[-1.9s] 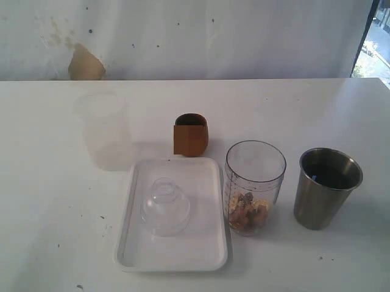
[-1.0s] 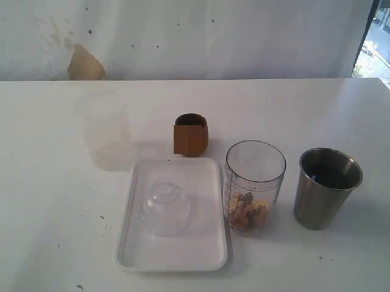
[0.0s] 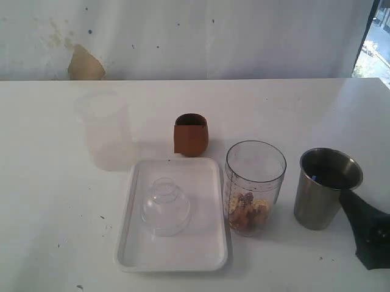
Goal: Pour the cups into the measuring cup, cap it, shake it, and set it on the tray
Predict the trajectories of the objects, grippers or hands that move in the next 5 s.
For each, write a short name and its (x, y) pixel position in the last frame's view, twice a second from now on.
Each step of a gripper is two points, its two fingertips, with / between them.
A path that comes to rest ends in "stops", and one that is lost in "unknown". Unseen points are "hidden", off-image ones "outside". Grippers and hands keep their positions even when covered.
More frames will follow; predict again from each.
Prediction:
stainless steel cup: (326, 188) (326, 188) (326, 188) (326, 188) (326, 188) (326, 188) (326, 188) (326, 188) (324, 186) (321, 182) (321, 181)
robot's right gripper: (345, 200)/outside (323, 217)/outside (304, 216)/(366, 194) (305, 207)/(367, 191) (294, 208)/(352, 192) (288, 198)/(344, 184) (284, 198)/(338, 184) (284, 194)/(338, 187) (281, 189)/(335, 183) (281, 192)/(334, 186) (283, 191)/(331, 186)

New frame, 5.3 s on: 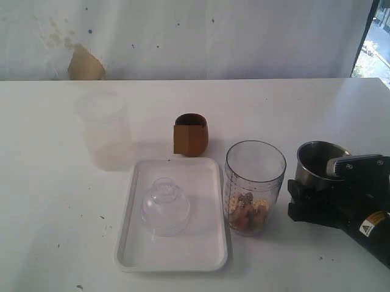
stainless steel cup: (321, 180) (321, 180) (324, 154) (325, 119) (325, 77) (328, 67) (318, 66) (316, 70) (323, 87) (310, 116) (306, 118)
robot's right gripper: (288, 191)/(327, 187) (288, 192)/(327, 188) (290, 183)/(329, 177) (292, 133)/(333, 128) (295, 91)/(338, 81) (295, 81)/(340, 68) (286, 80)/(329, 67) (288, 82)/(330, 70) (288, 100)/(327, 86) (280, 133)/(316, 116) (280, 140)/(314, 115)

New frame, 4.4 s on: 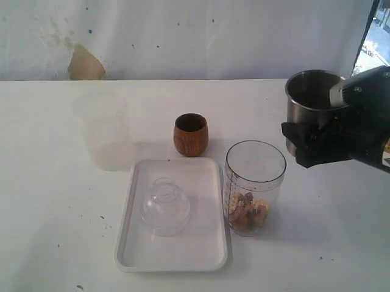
stainless steel cup: (311, 116) (307, 118) (302, 119) (299, 119) (298, 118) (296, 119) (295, 119) (294, 119) (293, 116) (292, 107) (292, 108)
robot's right gripper: (282, 130)/(318, 113) (280, 139)/(314, 116) (273, 145)/(304, 116) (275, 145)/(302, 110) (275, 142)/(301, 105) (277, 144)/(299, 104) (278, 144)/(297, 102) (278, 141)/(296, 97) (278, 140)/(294, 96) (277, 128)/(294, 83) (278, 128)/(293, 83)

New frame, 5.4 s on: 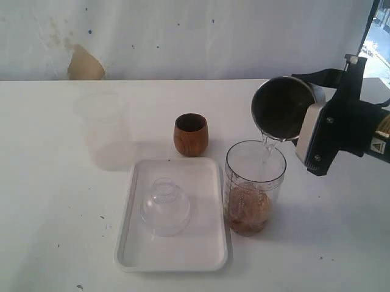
stainless steel cup: (292, 107) (292, 103) (292, 103) (296, 100) (293, 86) (273, 101) (258, 115) (240, 116) stops
robot's right gripper: (279, 126)/(292, 81) (279, 121)/(292, 76) (279, 122)/(293, 77) (276, 124)/(299, 83) (265, 107)/(298, 89) (247, 118)/(273, 105) (238, 128)/(261, 117) (220, 134)/(243, 119) (221, 133)/(243, 120) (215, 131)/(242, 116) (219, 138)/(252, 123)

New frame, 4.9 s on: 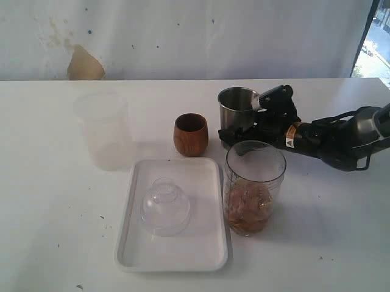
clear dome lid: (166, 207) (166, 207) (166, 207) (166, 207) (166, 207) (166, 207) (166, 207) (166, 207) (163, 200) (160, 160) (180, 109)
robot's right gripper: (218, 138)/(249, 122) (219, 131)/(252, 116) (219, 102)/(255, 87) (227, 12)/(272, 3) (120, 199)/(155, 176) (130, 193)/(164, 173) (140, 194)/(173, 177) (142, 203)/(172, 187) (146, 201)/(168, 187) (138, 152)/(164, 138) (155, 87)/(185, 73)

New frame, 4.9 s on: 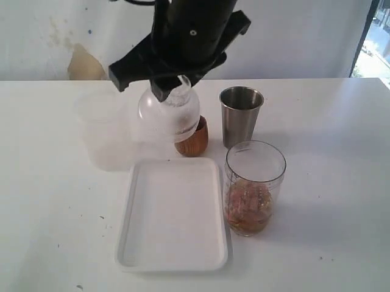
clear dome lid: (169, 110) (223, 102) (257, 137) (265, 141) (267, 150) (261, 149) (257, 149) (255, 134) (330, 122) (357, 185) (348, 203)
robot's right gripper: (153, 97)/(182, 83) (213, 84)/(244, 71) (250, 119)/(281, 107) (263, 125)/(293, 111) (261, 135)/(292, 121) (255, 141)/(285, 127) (250, 144)/(279, 131) (249, 127)/(279, 114) (328, 96)/(365, 86) (359, 182)/outside (338, 193)/(365, 194)

